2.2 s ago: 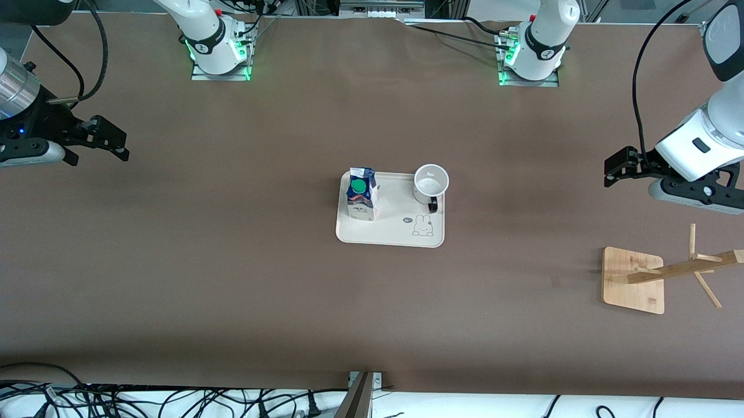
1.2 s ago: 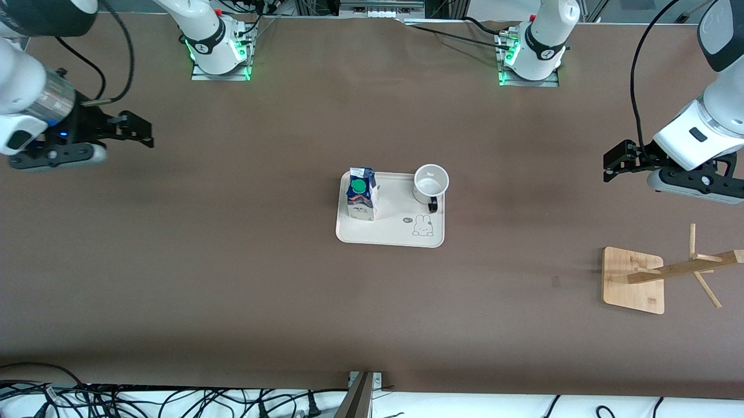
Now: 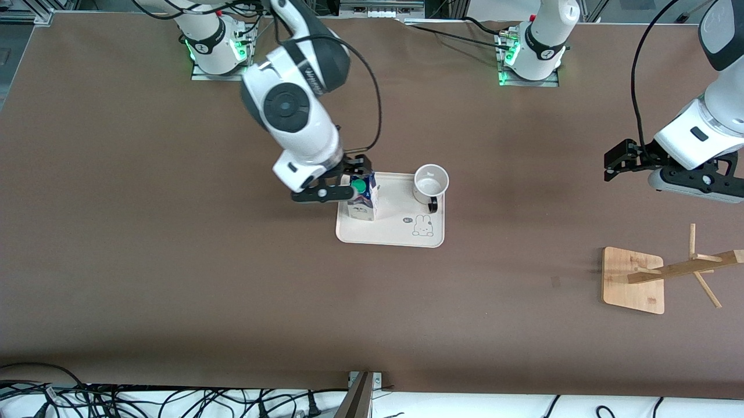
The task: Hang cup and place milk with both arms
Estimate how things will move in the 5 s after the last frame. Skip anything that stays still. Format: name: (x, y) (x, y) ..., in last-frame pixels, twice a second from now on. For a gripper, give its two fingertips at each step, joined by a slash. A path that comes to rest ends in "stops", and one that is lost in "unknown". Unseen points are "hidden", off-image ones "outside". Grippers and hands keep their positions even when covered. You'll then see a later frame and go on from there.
blue and white milk carton: (362, 194) (362, 194) (362, 194) (358, 194) (321, 202) (262, 215) (227, 213) (218, 213) stops
robot's right gripper: (323, 177)/(360, 176) (344, 177)/(379, 177) (349, 184)/(378, 185) (353, 187)/(366, 188) (324, 185)/(339, 186) (229, 206)/(246, 206) (193, 202)/(210, 201) (195, 204)/(211, 202) (195, 206)/(212, 204) (183, 216)/(215, 213) (170, 206)/(209, 200)

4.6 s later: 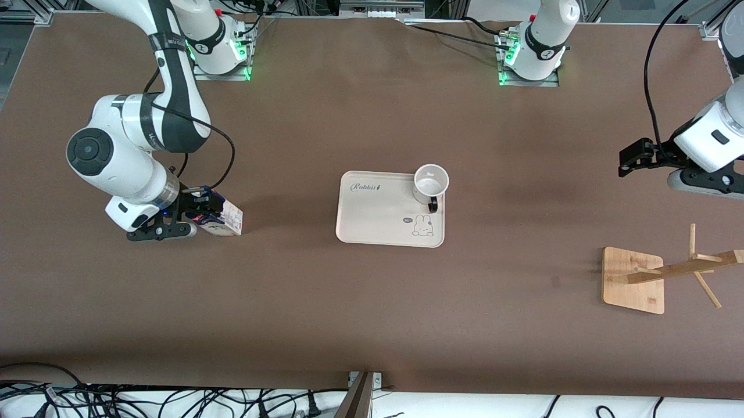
white smiley mug: (431, 185) (431, 185) (431, 185) (431, 185) hidden (431, 185) (431, 185) (432, 186) (461, 194) (507, 207) (576, 228)
robot's left gripper: (621, 173)/(668, 180) (614, 163)/(660, 172) (557, 172)/(599, 181) (461, 191)/(498, 192) (414, 198)/(448, 197) (406, 193)/(439, 193) (405, 182)/(430, 181) (414, 182)/(417, 182) (411, 187)/(414, 187) (487, 209)/(490, 209) (554, 221)/(557, 221)
robot's right gripper: (181, 217)/(216, 213) (166, 201)/(205, 195) (122, 171)/(166, 164) (90, 151)/(135, 143) (86, 149)/(132, 140) (77, 150)/(125, 142) (69, 155)/(116, 149) stops

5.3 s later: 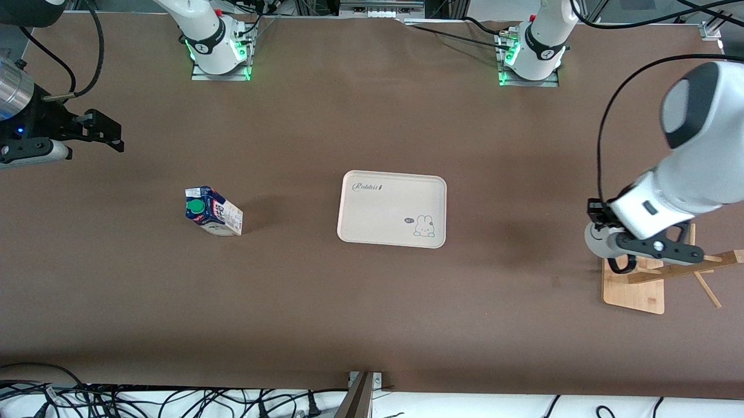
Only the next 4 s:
white smiley mug: (609, 240) (655, 236) (679, 236) (690, 241) (690, 279) (685, 273) (680, 258) (680, 262) (681, 266)
robot's left gripper: (595, 225)/(598, 225) (646, 219)/(649, 220) (673, 219)/(676, 220) (684, 219)/(688, 220) (659, 216)/(693, 225) (633, 196)/(678, 208) (627, 176)/(675, 185) (617, 143)/(662, 148) (615, 142)/(660, 147)

